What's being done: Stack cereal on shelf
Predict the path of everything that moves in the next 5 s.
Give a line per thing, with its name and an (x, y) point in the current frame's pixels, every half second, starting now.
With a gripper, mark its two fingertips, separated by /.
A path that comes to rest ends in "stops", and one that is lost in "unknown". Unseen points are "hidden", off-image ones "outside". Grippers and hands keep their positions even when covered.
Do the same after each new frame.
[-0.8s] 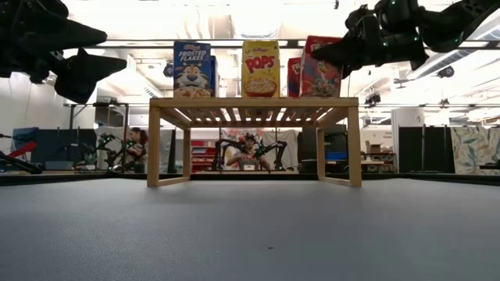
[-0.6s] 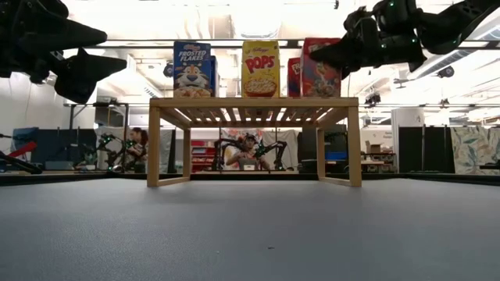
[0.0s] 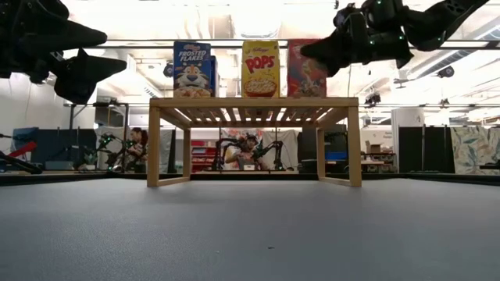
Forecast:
robot's left gripper: (124, 65)/(106, 43) (124, 65)/(106, 43) (124, 65)/(106, 42) (124, 66)/(106, 43) (123, 66)/(105, 43) (123, 66)/(105, 43) (122, 65)/(103, 41) (122, 29)/(102, 3) (109, 16)/(104, 7) (101, 28)/(100, 27) (102, 45)/(102, 45)
robot's right gripper: (304, 51)/(301, 58) (306, 51)/(303, 59) (309, 50)/(307, 56) (312, 46)/(310, 51) (313, 51)/(311, 56) (314, 48)/(312, 55) (320, 32)/(317, 40) outside/(338, 6) (365, 7)/(364, 8) (378, 34)/(378, 34) (384, 67)/(384, 67)

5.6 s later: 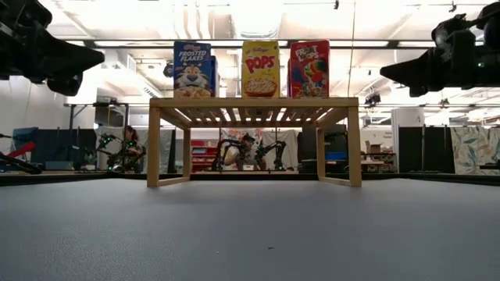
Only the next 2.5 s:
robot's right gripper: (379, 84)/(379, 84) (380, 99)/(380, 99) (381, 105)/(381, 105) stops

